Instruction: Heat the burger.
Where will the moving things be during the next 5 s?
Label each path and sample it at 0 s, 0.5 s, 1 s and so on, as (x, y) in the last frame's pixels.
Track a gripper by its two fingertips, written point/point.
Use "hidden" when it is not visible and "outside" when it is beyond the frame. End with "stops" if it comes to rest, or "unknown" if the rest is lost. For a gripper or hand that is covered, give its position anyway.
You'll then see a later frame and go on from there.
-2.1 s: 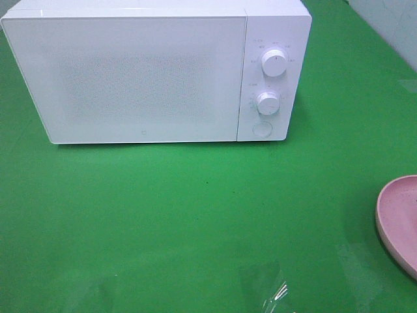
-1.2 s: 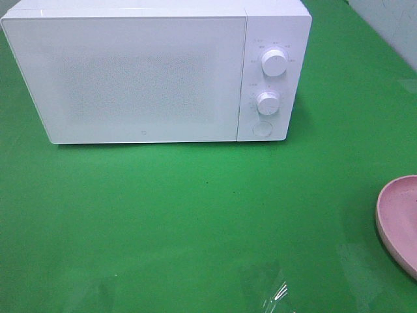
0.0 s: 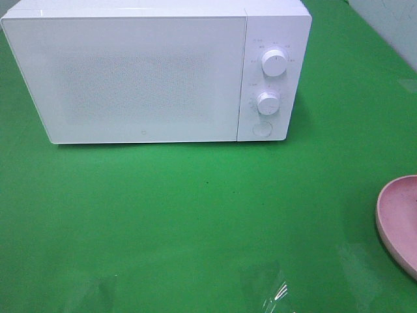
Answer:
black robot gripper: outside outside outside (375, 65)/(379, 65) (330, 100)/(334, 100) (302, 121)/(306, 121) (291, 127)/(295, 127) (291, 130)/(295, 131) (294, 133)/(297, 135) (294, 136)/(295, 140) (283, 152)/(283, 155)

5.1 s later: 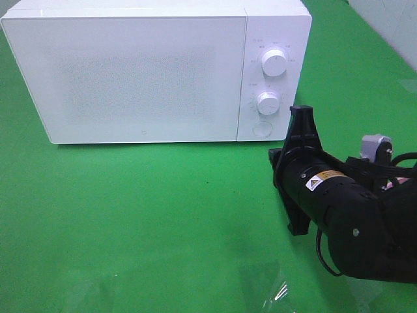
white microwave door: (133, 80) (133, 80) (133, 80) (133, 80) (133, 80) (133, 80) (133, 80) (129, 90) (98, 123) (63, 150) (57, 151)
black robot gripper: (280, 155)/(280, 159) (270, 140)/(270, 144) (267, 135)/(267, 139) (265, 129)/(265, 133) stops

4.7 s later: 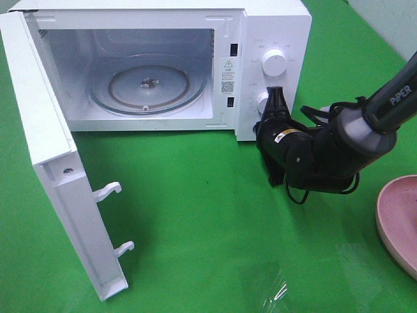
black robot gripper: (262, 126)/(262, 130) (262, 130)/(263, 134) (264, 140)/(266, 144) (267, 161)/(270, 163) (277, 177)/(281, 179) (295, 189)/(299, 188) (344, 213)/(349, 211) (370, 236)/(380, 232) (362, 252)/(410, 244) (361, 253)/(411, 249) (376, 249)/(397, 243)

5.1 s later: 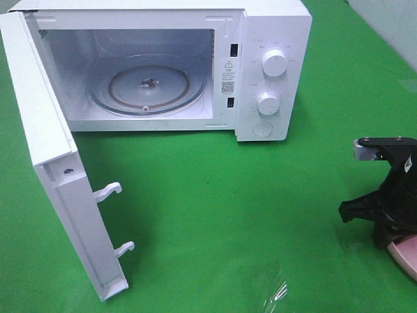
pink plate: (416, 230) (416, 230) (416, 223) (416, 218) hidden hidden hidden hidden (373, 179) (346, 177) (305, 169)
burger: hidden hidden hidden hidden hidden hidden hidden hidden (376, 151) (344, 148) (293, 137)
black robot gripper: (380, 248)/(394, 241) (380, 248)/(394, 241) (395, 252)/(405, 243) (399, 248)/(409, 239) (406, 249)/(412, 240) (414, 251)/(416, 241) (409, 247)/(410, 237) (397, 241)/(398, 231) (384, 235)/(386, 224) (357, 230)/(359, 219) (326, 220)/(327, 210)

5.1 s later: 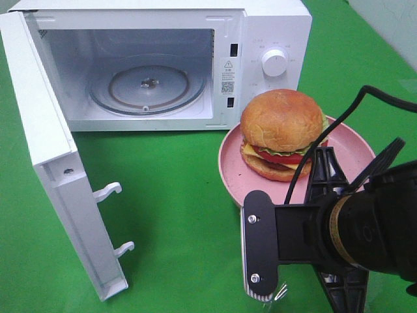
pink plate: (297, 167) (263, 167) (244, 161) (237, 159) (231, 156) (213, 147) (188, 133) (165, 124) (154, 115) (148, 104) (151, 96)
burger: (283, 135) (245, 134) (221, 131) (213, 130) (205, 129) (190, 121) (170, 108) (150, 99) (140, 89) (136, 76) (140, 71)
black robot gripper: (319, 218)/(321, 208) (297, 209)/(297, 199) (291, 196)/(290, 186) (290, 189)/(288, 178) (289, 181)/(287, 171) (270, 168)/(267, 158) (241, 152)/(239, 143) (214, 140)/(212, 131) (196, 131)/(195, 122) (180, 126)/(179, 116) (172, 118)/(171, 109)

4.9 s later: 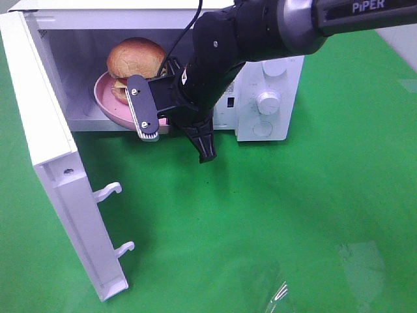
pink plate: (149, 98) (158, 89) (159, 81) (148, 77) (144, 83) (147, 84) stops
burger: (138, 72) (147, 64) (149, 56) (137, 53) (133, 59) (137, 62) stops
black robot gripper: (173, 120)/(171, 111) (169, 111)/(168, 102) (162, 104)/(161, 96) (154, 101)/(153, 93) (150, 107)/(149, 94) (144, 113)/(144, 85) (141, 117)/(142, 81) (138, 121)/(139, 80) (143, 123)/(144, 81) (160, 129)/(161, 83) (189, 143)/(192, 93)

